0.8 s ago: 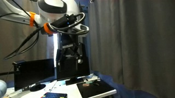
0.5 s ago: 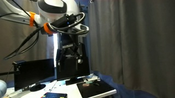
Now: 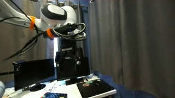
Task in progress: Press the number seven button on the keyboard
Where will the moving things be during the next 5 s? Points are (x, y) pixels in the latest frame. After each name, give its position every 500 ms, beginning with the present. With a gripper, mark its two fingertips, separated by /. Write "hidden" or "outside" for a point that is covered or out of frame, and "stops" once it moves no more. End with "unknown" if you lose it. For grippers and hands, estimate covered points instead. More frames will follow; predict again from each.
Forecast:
gripper: (77, 70)/(62, 71) (63, 76)/(49, 79) (57, 78)/(45, 81) (57, 78)/(45, 81) (56, 79)/(46, 81) (57, 84)/(49, 86) (57, 85)/(49, 86) (56, 87)/(49, 88) (56, 89)/(53, 89) (55, 91)/(55, 92) (54, 92)/(54, 92)

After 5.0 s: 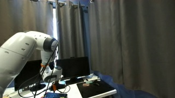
gripper: (54, 92)/(54, 92) (55, 93)/(55, 93) (55, 93)/(55, 93) (56, 93)/(56, 93) (56, 93)/(56, 93) (56, 94)/(56, 94) (56, 94)/(56, 94) (56, 94)/(56, 94) (56, 94)/(55, 94) (56, 92)/(55, 92) (59, 88)/(54, 90)

